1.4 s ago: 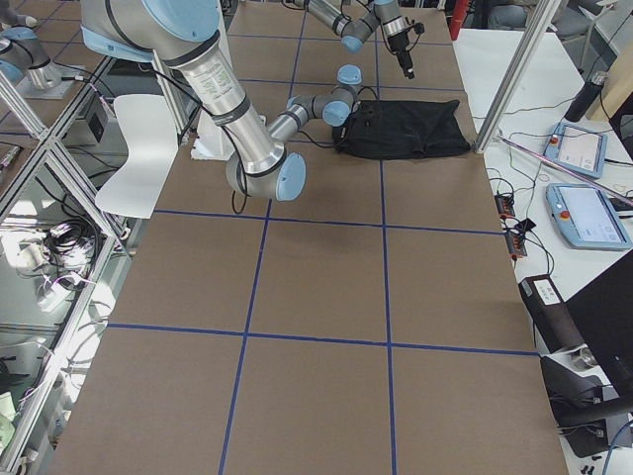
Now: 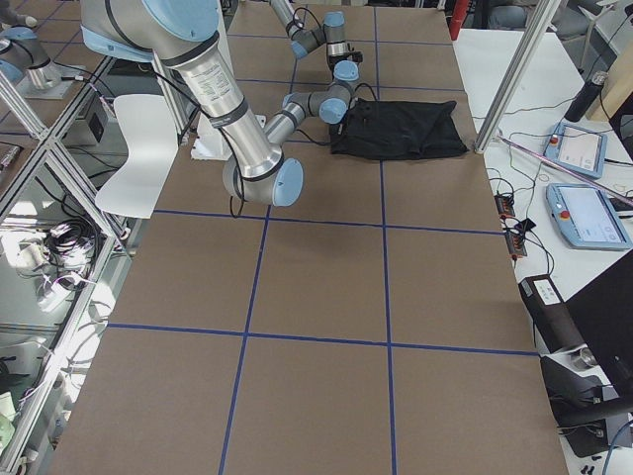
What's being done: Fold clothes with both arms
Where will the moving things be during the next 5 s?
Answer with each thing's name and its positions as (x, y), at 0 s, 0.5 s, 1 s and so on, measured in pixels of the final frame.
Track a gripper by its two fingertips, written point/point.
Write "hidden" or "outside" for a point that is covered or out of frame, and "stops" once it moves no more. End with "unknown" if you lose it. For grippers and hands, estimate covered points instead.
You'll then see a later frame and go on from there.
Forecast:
black T-shirt: (397, 131) (395, 132) (393, 133) (384, 135) (367, 136) (350, 138) (357, 139) (364, 139) (370, 140) stops
robot's left gripper: (338, 97)/(343, 100) (333, 101)/(337, 104) (331, 105)/(331, 105) (330, 104)/(330, 104) (313, 100)/(313, 101) (291, 83)/(291, 83) (314, 81)/(315, 80) (359, 84)/(360, 84) (383, 90)/(384, 90) (393, 99)/(393, 99) (392, 98)/(398, 99)
robot's right gripper: (343, 135)/(343, 136) (344, 135)/(344, 136) (344, 136)/(343, 137) (329, 145)/(329, 146) (301, 137)/(301, 137) (296, 126)/(295, 127) (320, 121)/(320, 122) (350, 123)/(350, 124) (373, 137)/(372, 138) (379, 144)/(378, 145) (385, 137)/(380, 148)

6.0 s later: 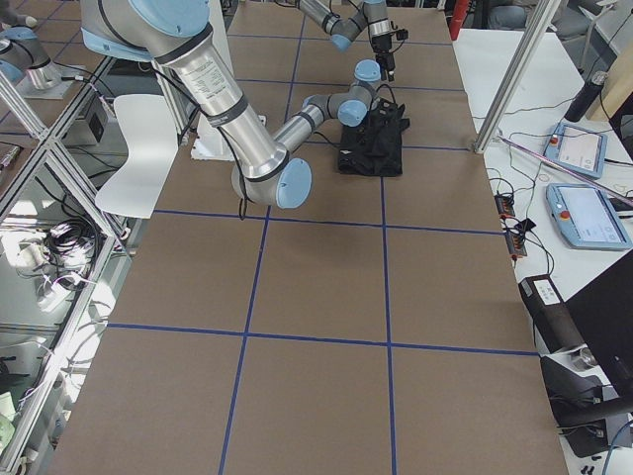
robot's left gripper: (384, 81)/(391, 82) (380, 71)/(386, 72) (379, 68)/(384, 68) (379, 68)/(384, 68) (379, 67)/(384, 67) (380, 66)/(385, 66) (382, 55)/(386, 55) (382, 39)/(384, 42) (389, 18)/(387, 26) outside/(386, 7) outside/(382, 4)
robot's right gripper: (370, 126)/(362, 144) (362, 128)/(357, 143) (364, 132)/(362, 144) (373, 142)/(373, 143) (396, 151)/(396, 151) (423, 162)/(423, 162) (423, 162)/(423, 167) (404, 171)/(410, 189) (391, 207)/(400, 231) (386, 238)/(393, 266) (364, 275)/(367, 306)

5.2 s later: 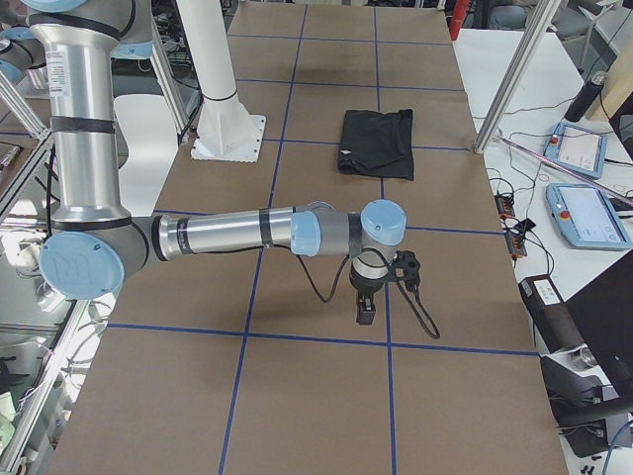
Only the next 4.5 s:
robot's left gripper: outside/(378, 5) outside/(364, 7) outside stops
robot's right gripper: (357, 287)/(360, 319) (339, 302)/(341, 337) (333, 301)/(333, 336) (328, 298)/(328, 334) (328, 299)/(327, 335) (327, 302)/(326, 337) (328, 305)/(327, 340) stops

